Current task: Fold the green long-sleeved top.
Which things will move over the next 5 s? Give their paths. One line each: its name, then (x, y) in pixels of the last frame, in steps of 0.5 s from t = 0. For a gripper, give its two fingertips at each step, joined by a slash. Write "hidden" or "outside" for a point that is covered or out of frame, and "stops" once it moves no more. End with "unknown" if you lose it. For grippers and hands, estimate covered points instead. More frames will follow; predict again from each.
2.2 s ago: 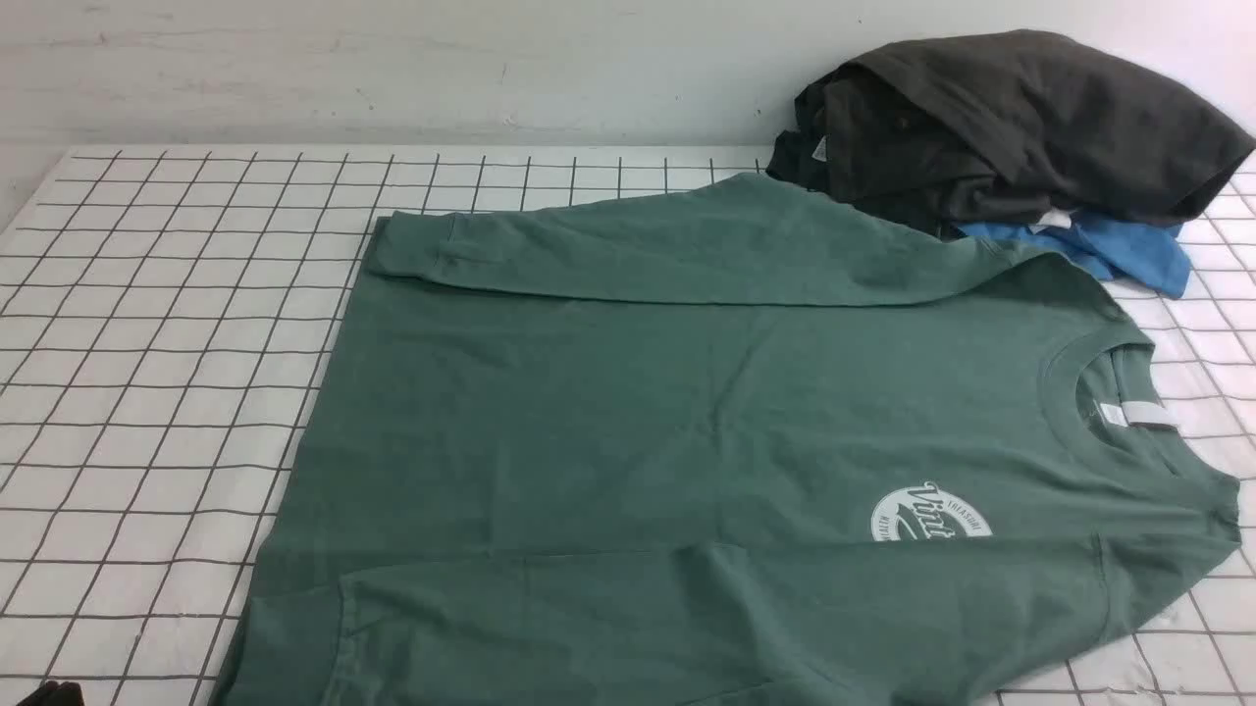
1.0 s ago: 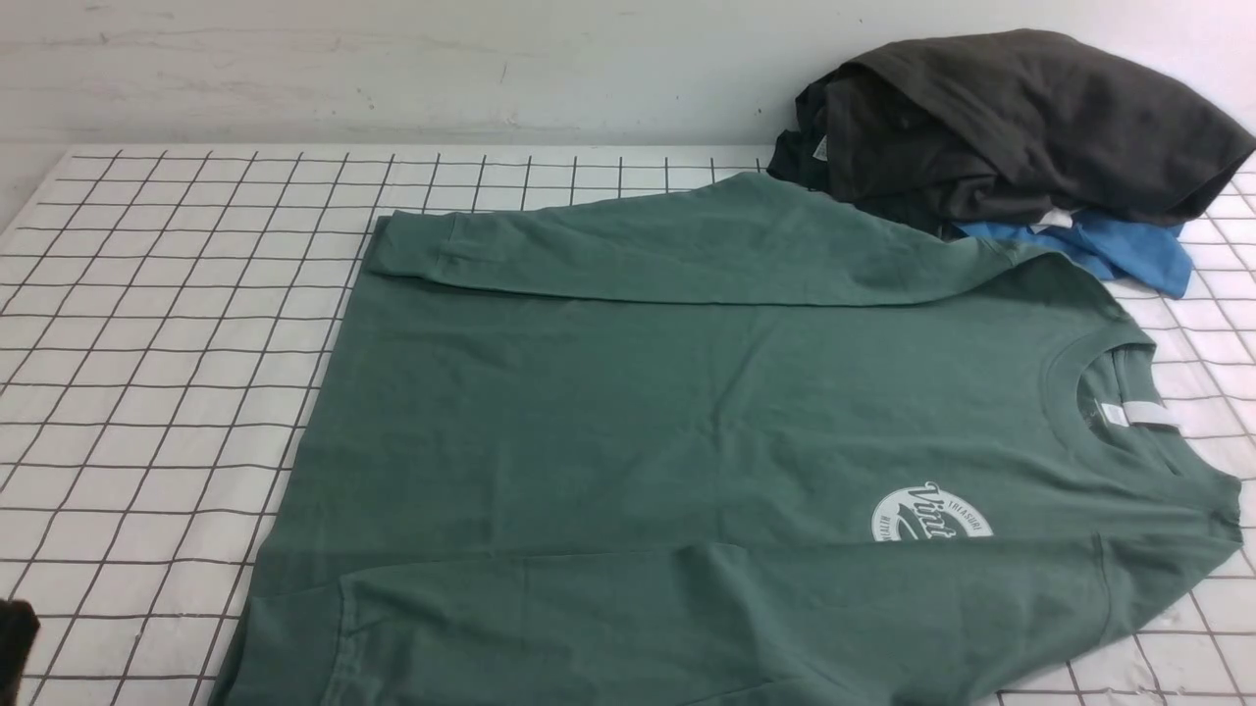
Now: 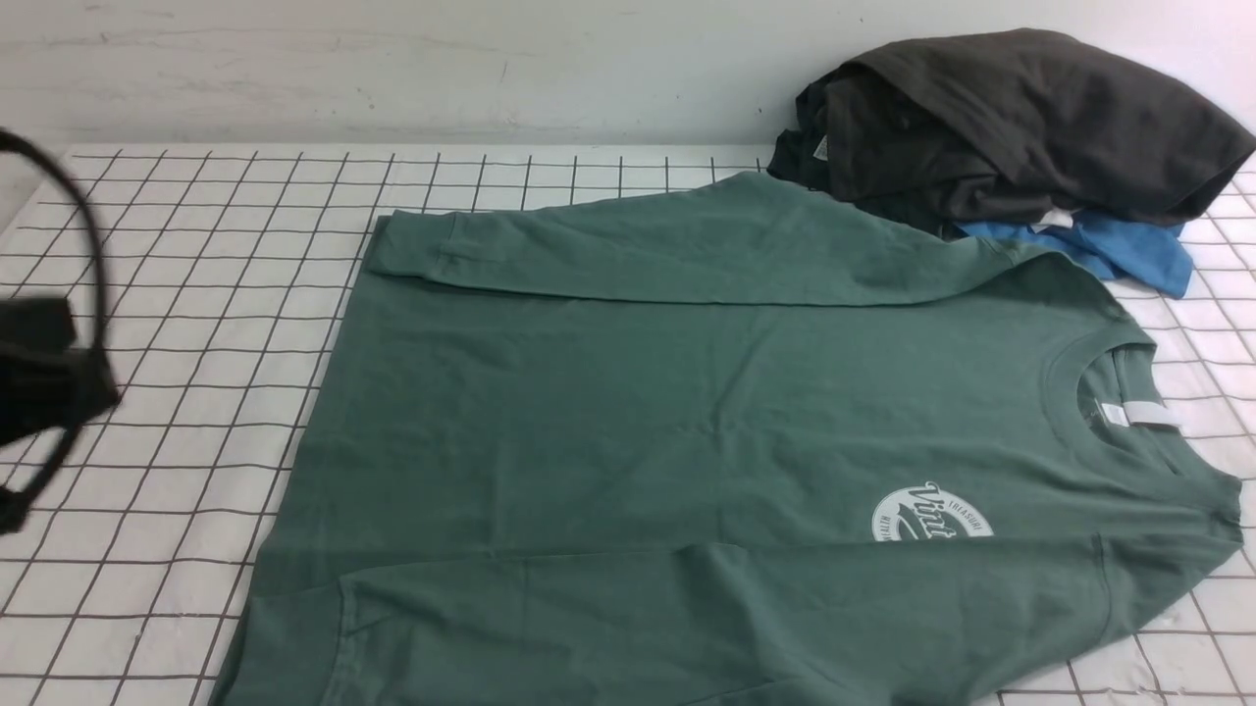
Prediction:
robot's left gripper: (54, 313)/(55, 313) (220, 586)/(281, 586) (277, 623)/(282, 623) (269, 610)/(296, 614) (287, 614)/(291, 614) (282, 572)/(294, 574) (268, 644)/(322, 653) (259, 637)/(313, 639) (277, 629)/(311, 631) (310, 528)/(310, 528) (243, 617)/(306, 621)
robot's right gripper: outside (1105, 540)/(1105, 539) (1020, 543)/(1021, 543) (1019, 541)/(1020, 540) (1012, 538)/(1013, 538) stops

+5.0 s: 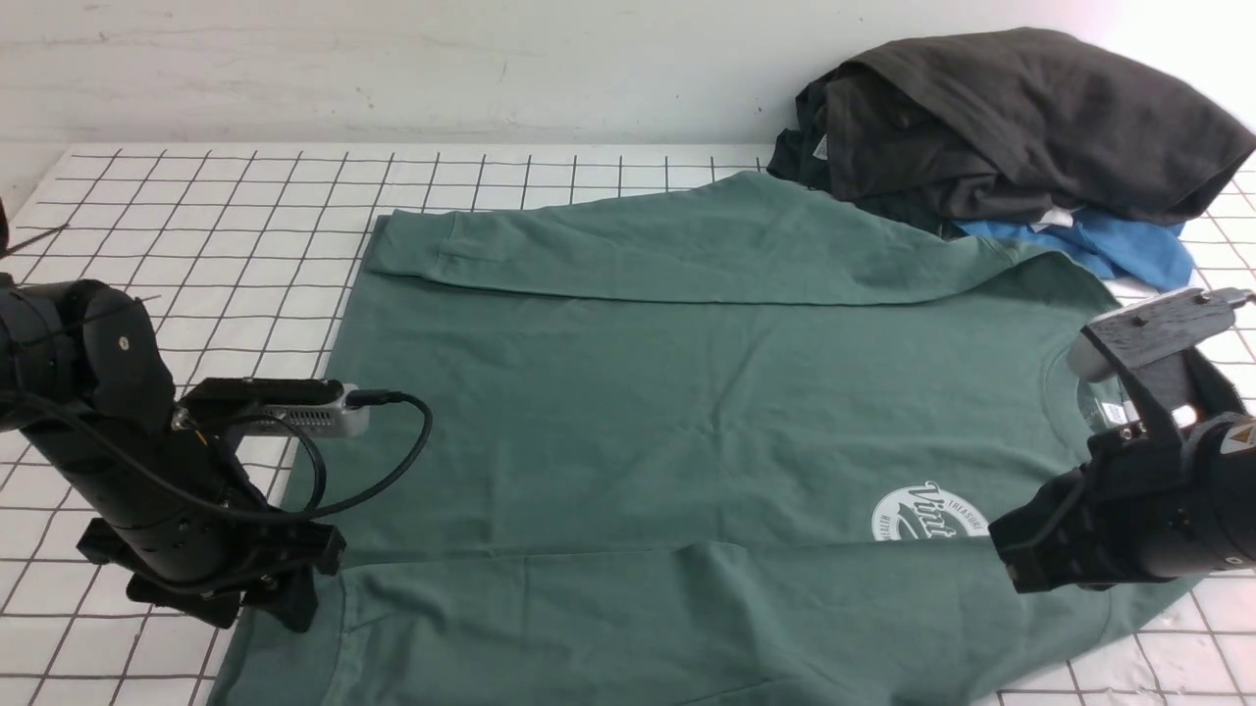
robot's left gripper: (241, 615)/(304, 619) (283, 601)/(287, 601) (342, 484)/(346, 485) (354, 274)/(357, 276) (350, 245)/(408, 255) (389, 257)/(425, 260) (370, 204)/(374, 205) (335, 434)/(340, 434) (346, 410)/(403, 430) (311, 686)/outside (318, 687)/(319, 693)
robot's right gripper: (1008, 539)/(1009, 538) (1008, 538)/(1008, 537) (1008, 536)/(1009, 535) (1015, 526)/(1015, 526) (1014, 524)/(1019, 521) (1014, 493)/(1020, 490) (1020, 495)/(1026, 492) (1018, 495)/(1024, 492) (1024, 501)/(1029, 497) (970, 508)/(975, 504) (961, 509)/(966, 504)

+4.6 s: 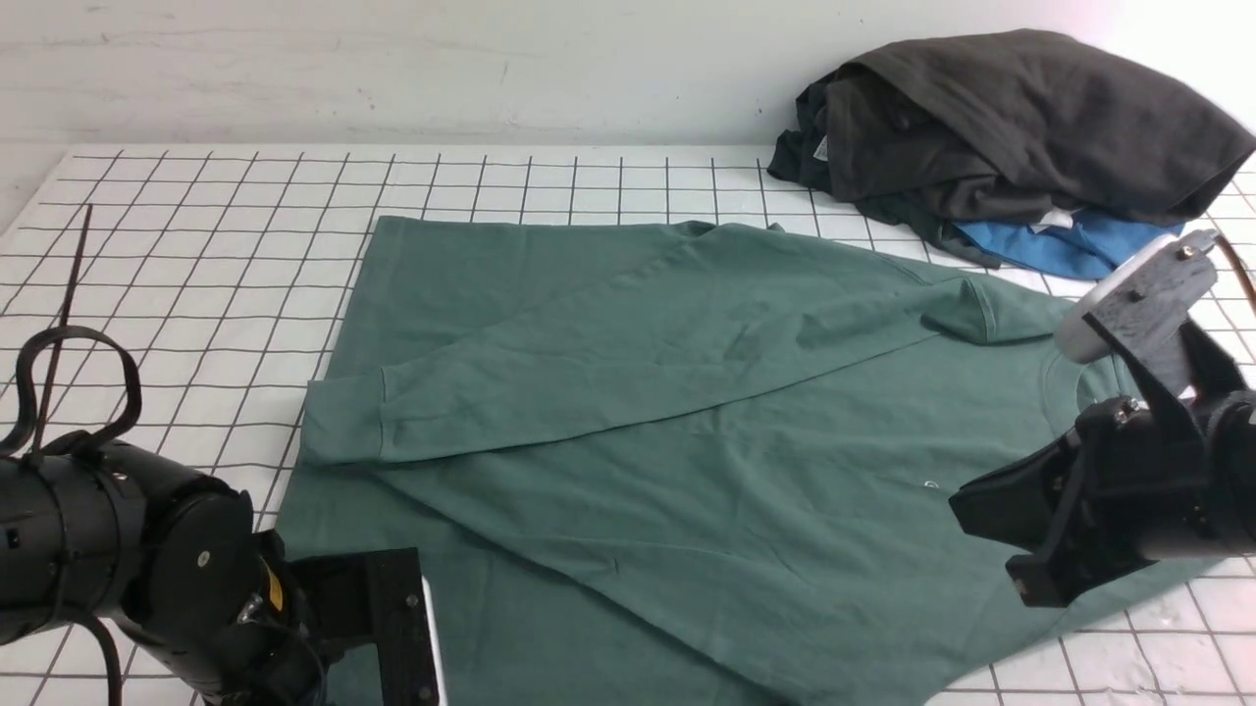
green long-sleeved top: (704, 473) (713, 466) (719, 462) (719, 459) (718, 363) (716, 336) (714, 320) stops
robot's left gripper: (311, 689)/outside (315, 662)/(316, 663) (284, 636)/(285, 637) (280, 631)/(281, 632) (291, 392)/(292, 392) (382, 184)/(391, 187) (405, 190)/(449, 199) (493, 256)/(493, 256) (439, 162)/(439, 162) (453, 319)/(453, 319) (429, 285)/(429, 285)
robot's right gripper: (968, 507)/(973, 503) (960, 510)/(965, 506) (1078, 668)/(1098, 594) (1108, 641)/(1109, 600) (1082, 411)/(1084, 409) (966, 221)/(971, 216) (866, 255)/(884, 248) (759, 256)/(759, 256) (885, 159)/(886, 159) (704, 275)/(705, 274) (820, 137)/(827, 136)

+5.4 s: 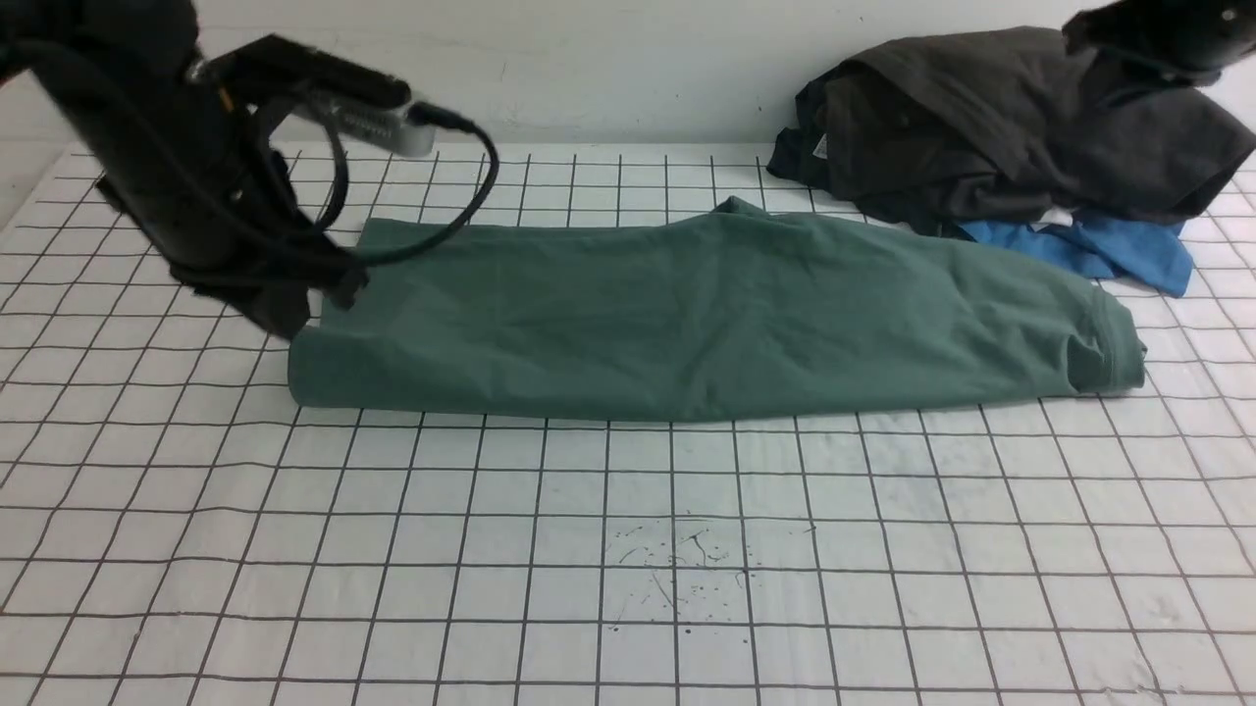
green long-sleeved top: (714, 318) (714, 318) (714, 318) (714, 318) (823, 318) (830, 324) (750, 333) (687, 341) stops
robot's left gripper: (286, 327)/(286, 327) (200, 583)/(200, 583) (227, 551)/(227, 551) (243, 566)/(243, 566) (181, 541)/(181, 541) (160, 497)/(161, 497) (167, 488)/(167, 488) (187, 505)/(187, 505) (120, 472)/(120, 472) (13, 497)/(14, 497) (2, 503)/(2, 503)
robot's right gripper: (1087, 109)/(1108, 108) (1061, 355)/(1135, 354) (1076, 355)/(1149, 359) (1078, 356)/(1115, 363) outside (907, 87)/(913, 87) (542, 269)/(575, 264) (545, 310)/(552, 308) (482, 242)/(483, 242) (848, 6)/(848, 6) (917, 604)/(917, 604)

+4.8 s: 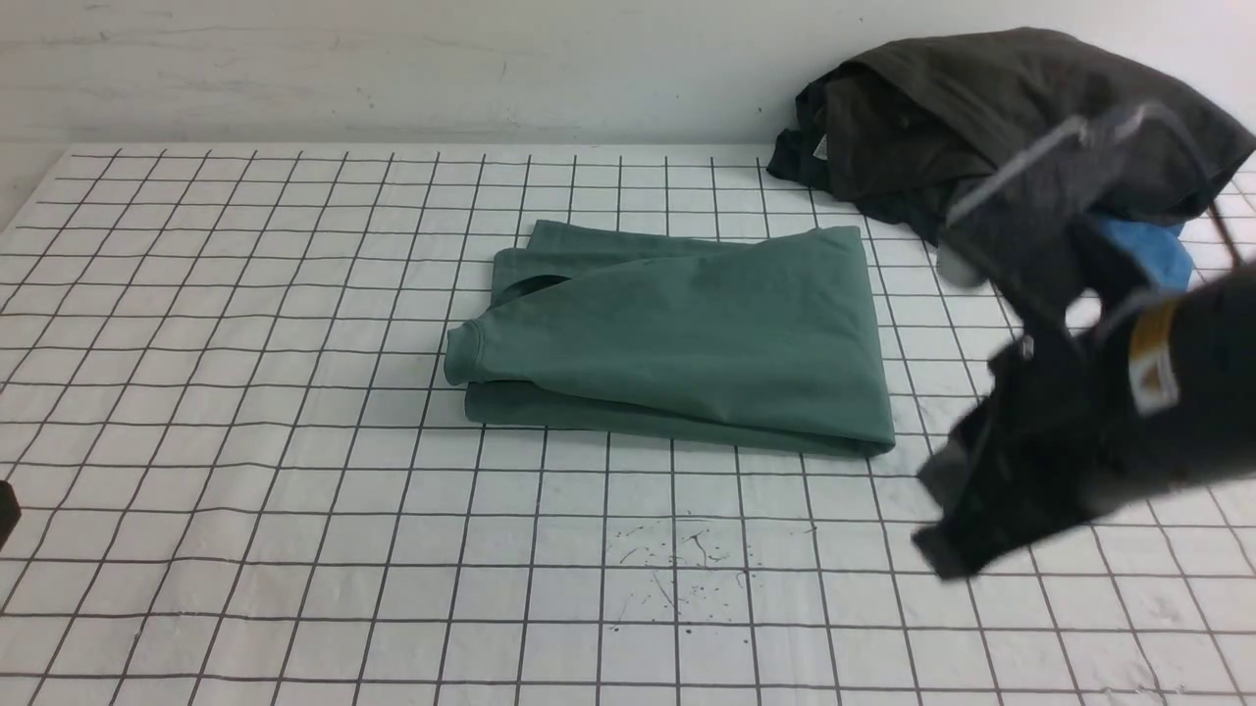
robot's left gripper: (2, 503)/(2, 503) (2, 503)/(2, 503) (2, 503)/(3, 503) (3, 503)/(3, 503) (3, 504)/(3, 504) (3, 504)/(3, 504) (10, 511)/(10, 511) (16, 638)/(16, 638) outside stops
robot's right gripper: (941, 471)/(941, 471) (883, 678)/(883, 678) (972, 632)/(972, 632) outside outside outside stops

